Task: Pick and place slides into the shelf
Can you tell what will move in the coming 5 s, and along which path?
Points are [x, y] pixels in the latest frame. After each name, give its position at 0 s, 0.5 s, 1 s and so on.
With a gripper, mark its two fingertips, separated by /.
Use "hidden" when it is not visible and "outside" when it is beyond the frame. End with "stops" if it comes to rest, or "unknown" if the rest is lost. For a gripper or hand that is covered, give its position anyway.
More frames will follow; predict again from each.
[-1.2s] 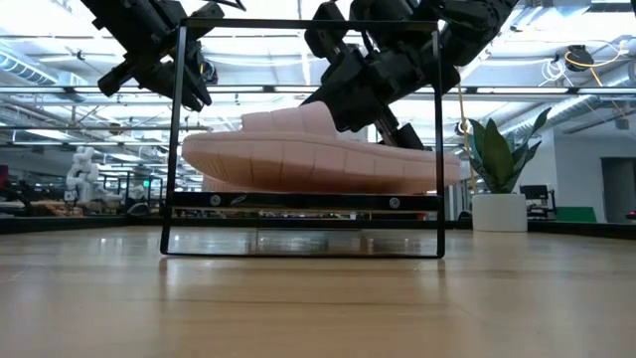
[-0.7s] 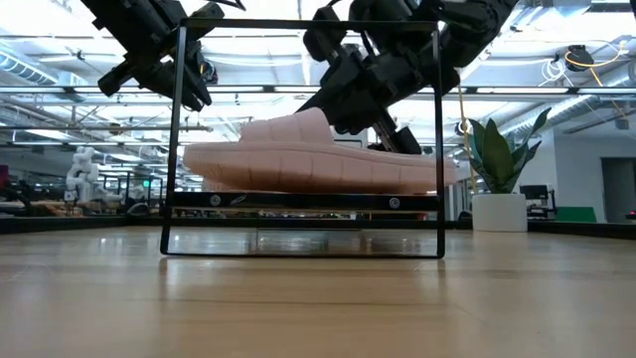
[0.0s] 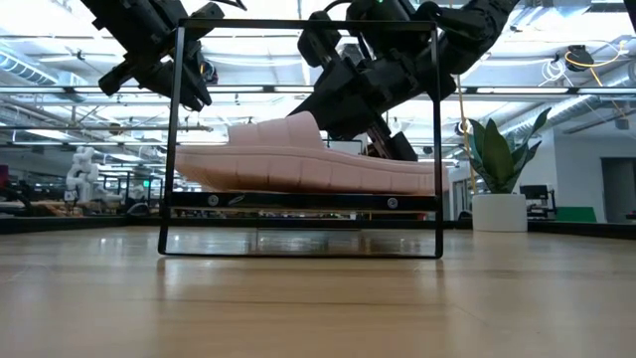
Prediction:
robot's left gripper: [203, 109]/[211, 105] [203, 109]/[211, 105] [202, 111]/[210, 106] [202, 110]/[210, 106] [202, 110]/[210, 106] [202, 110]/[210, 106] [200, 112]/[207, 109] [165, 48]/[167, 38] outside [128, 20]/[120, 3] [167, 65]/[159, 53]
robot's right gripper: [290, 124]/[290, 124] [290, 128]/[291, 130] [290, 128]/[291, 130] [285, 120]/[292, 132] [283, 114]/[295, 135] [286, 111]/[298, 131] [330, 81]/[342, 100] [419, 1]/[423, 19] outside/[499, 3] [498, 52]/[493, 69] [490, 75]/[489, 88]

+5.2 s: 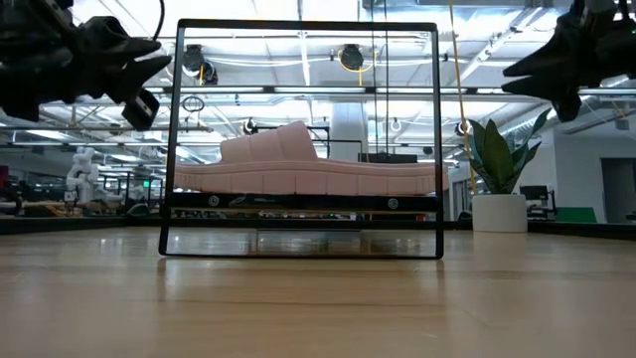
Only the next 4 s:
robot's left gripper: [166, 58]/[158, 47] [178, 80]/[172, 71] [164, 84]/[155, 74] [156, 64]/[147, 54] [135, 71]/[126, 63] [133, 64]/[123, 57] stops
robot's right gripper: [505, 71]/[504, 84] [481, 108]/[481, 119] [483, 97]/[480, 110] [483, 100]/[480, 113] stops

